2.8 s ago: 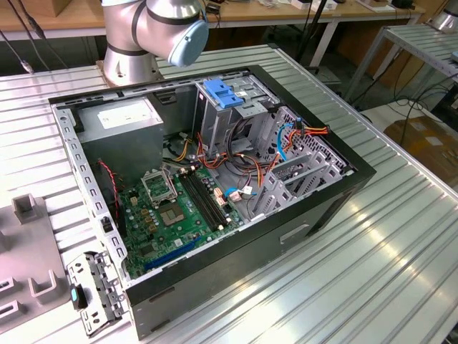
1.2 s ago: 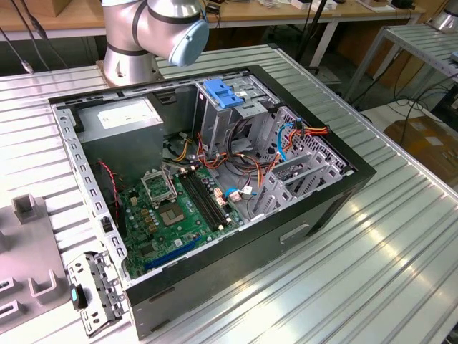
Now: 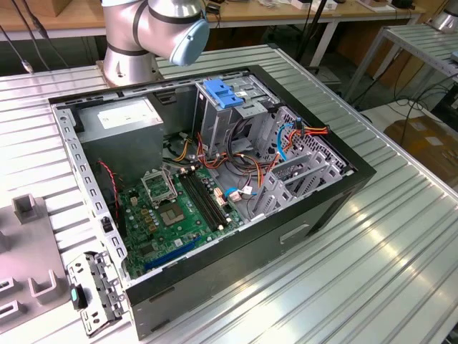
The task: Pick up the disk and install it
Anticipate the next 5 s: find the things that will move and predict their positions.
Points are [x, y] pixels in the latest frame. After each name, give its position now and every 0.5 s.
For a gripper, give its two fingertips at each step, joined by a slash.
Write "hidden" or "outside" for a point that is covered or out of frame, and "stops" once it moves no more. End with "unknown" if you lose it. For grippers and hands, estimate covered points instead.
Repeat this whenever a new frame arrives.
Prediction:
hard disk in blue caddy: hidden hidden hidden [0, 77] [0, 73] [2, 71] [7, 70] [18, 71] [29, 71] [41, 72] [53, 73]
gripper: outside outside outside outside outside outside outside outside outside outside [4, 50]/[8, 65]

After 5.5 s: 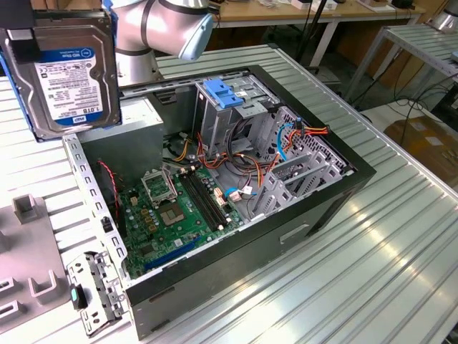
hard disk in blue caddy: [65, 74] [81, 72] [96, 70] [115, 68] [135, 66] [146, 65] [151, 64] [151, 64] [152, 66] [154, 69] [157, 74]
gripper: [26, 50]/[31, 64] [43, 50]/[49, 64] [65, 48]/[71, 62] [85, 47]/[93, 60] [107, 45]/[115, 58] [122, 44]/[130, 56] [125, 44]/[134, 56] [126, 44]/[134, 56] [126, 45]/[135, 57] [129, 48]/[138, 61] [133, 53]/[142, 66]

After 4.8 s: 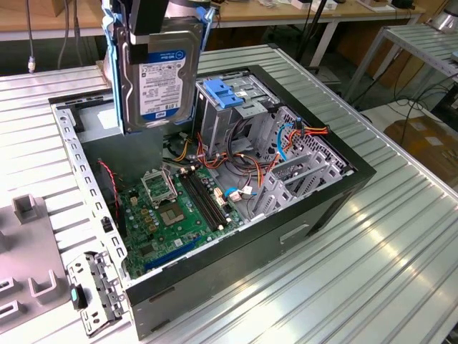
hard disk in blue caddy: [156, 72] [160, 77] [162, 81] [166, 85] [168, 88] [173, 88] [182, 87] [190, 85] [198, 86] [201, 88] [206, 95]
gripper: [131, 51]/[140, 63] [134, 56]/[143, 68] [137, 60]/[147, 73] [140, 64]/[150, 77] [142, 67]/[152, 81] [146, 68]/[156, 81] [155, 67]/[165, 80] [168, 65]/[179, 78] [175, 64]/[186, 77] [178, 67]/[189, 80] [182, 72]/[194, 86]

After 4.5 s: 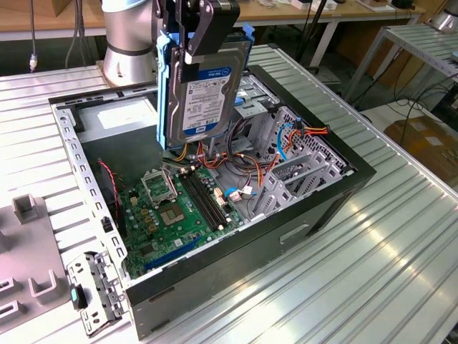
hard disk in blue caddy: [201, 88] [206, 95] [212, 101] [220, 102] [227, 102] [232, 103] [243, 109] [261, 112] [273, 110] [283, 110] [292, 113]
gripper: [178, 67]/[189, 80] [182, 72]/[194, 86] [189, 81]/[200, 95] [200, 82]/[212, 96] [209, 81]/[222, 95] [211, 82]/[223, 95] [218, 91]/[231, 105] [241, 94]/[255, 108] [260, 91]/[273, 104] [266, 92]/[279, 105] [274, 95]/[288, 108]

